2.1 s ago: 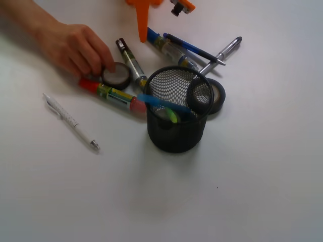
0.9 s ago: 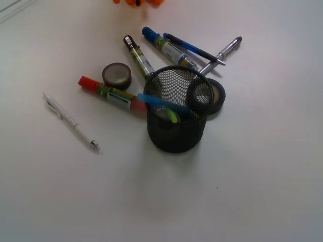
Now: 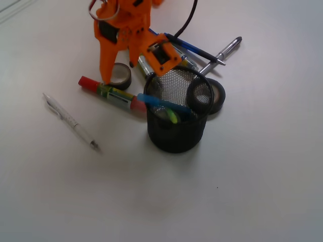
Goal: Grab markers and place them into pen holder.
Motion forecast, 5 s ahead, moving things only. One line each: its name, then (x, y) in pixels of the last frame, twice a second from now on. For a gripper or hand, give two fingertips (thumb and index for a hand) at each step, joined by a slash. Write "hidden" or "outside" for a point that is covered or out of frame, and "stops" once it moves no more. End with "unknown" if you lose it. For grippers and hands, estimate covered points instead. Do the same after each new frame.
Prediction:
red-capped marker: (114, 95) (114, 95) (114, 95) (114, 94) (115, 94) (116, 93) (121, 87) (115, 85) (99, 106) (97, 133) (100, 133)
black-capped marker: (142, 63) (142, 63) (142, 63) (142, 63) (142, 63) (142, 62) (148, 59) (159, 54) stops
small brown tape roll: (117, 76) (117, 76) (117, 76) (118, 77) (122, 79) (123, 78) (129, 71) (132, 67) stops
light blue pen: (166, 104) (186, 97) (188, 101) (182, 107) (184, 107) stops
lime green pen: (171, 114) (183, 105) (181, 105) (175, 109) (177, 108) stops
orange robot gripper: (106, 84)/(132, 67) (90, 79)/(119, 64) (74, 80)/(102, 65) (70, 85)/(93, 69) (81, 91)/(99, 73) (83, 91)/(99, 76) (95, 82)/(101, 78) (87, 71)/(93, 67) (62, 48)/(68, 45) (65, 68)/(80, 55) (78, 107)/(100, 84)

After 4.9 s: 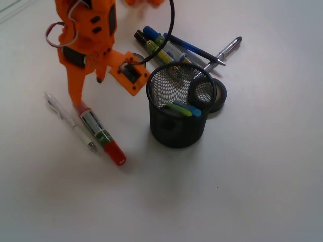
red-capped marker: (99, 133) (106, 135) (125, 136) (122, 134) (101, 87) (92, 75) (89, 76) (86, 72) (84, 59) (106, 12) (215, 29)
white pen: (71, 122) (71, 122) (70, 122) hidden (35, 142) stops
light blue pen: (186, 108) (187, 110) (188, 110) (192, 111) stops
lime green pen: (178, 109) (180, 110) (180, 110) (184, 112) stops
orange robot gripper: (77, 106)/(99, 83) (86, 111)/(103, 90) (81, 110)/(102, 89) (82, 104)/(99, 81) (81, 88)/(93, 67) (78, 80)/(90, 64) (76, 86)/(91, 70) (76, 81)/(91, 68) (76, 65)/(91, 54) (97, 24)/(120, 22) (198, 47)/(224, 33)
human hand: outside outside outside (97, 138)/(104, 150) (81, 75)/(83, 89) (71, 54)/(71, 67) (42, 9)/(38, 22) outside outside outside outside

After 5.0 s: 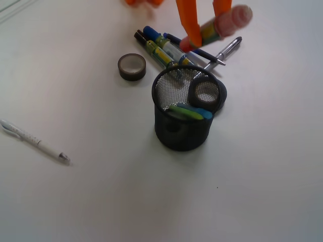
red-capped marker: (215, 29) (200, 61) (192, 82) (187, 97) (182, 112) stops
black-capped marker: (159, 54) (159, 54) (159, 54) (159, 54) (159, 54) (159, 54) (159, 54) (157, 55) (154, 55) (150, 54) (152, 52)
lime green pen: (185, 112) (184, 112) (181, 112) (176, 111) (171, 111) stops
orange robot gripper: (198, 47)/(224, 33) (186, 74)/(209, 60) (172, 71)/(196, 57) (158, 46)/(185, 35) (144, 22)/(174, 12) (151, 42)/(177, 29) (157, 62)/(180, 46) (155, 71)/(178, 56) (155, 73)/(175, 60) (157, 70)/(172, 60) (158, 69)/(172, 60)

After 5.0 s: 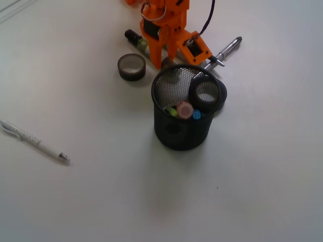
black-capped marker: (152, 52) (165, 20) (194, 16) (187, 41) (181, 60) (172, 104) stops
orange robot gripper: (158, 69)/(172, 60) (166, 30)/(184, 22) outside (172, 47)/(198, 39) (166, 50)/(198, 46) (141, 44)/(201, 53) (155, 44)/(187, 33) (164, 56)/(188, 39) (167, 56)/(192, 40) (164, 62)/(188, 48) (169, 61)/(188, 47)

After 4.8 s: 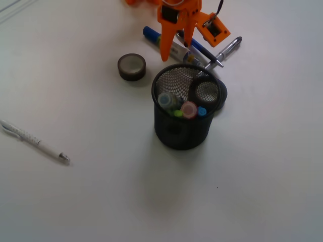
blue-capped marker: (173, 49) (176, 45) (181, 33) hidden (208, 2) (203, 23) (196, 54) (188, 83) (184, 100) stops
orange robot gripper: (165, 61)/(187, 47) (175, 60)/(190, 48) (187, 57)/(195, 52) (218, 27)/(225, 25) (229, 15)/(239, 12) (218, 45)/(229, 42) (200, 50)/(207, 48) (177, 30)/(179, 29) (162, 16)/(156, 23) (158, 17)/(150, 32) (147, 32)/(144, 37)

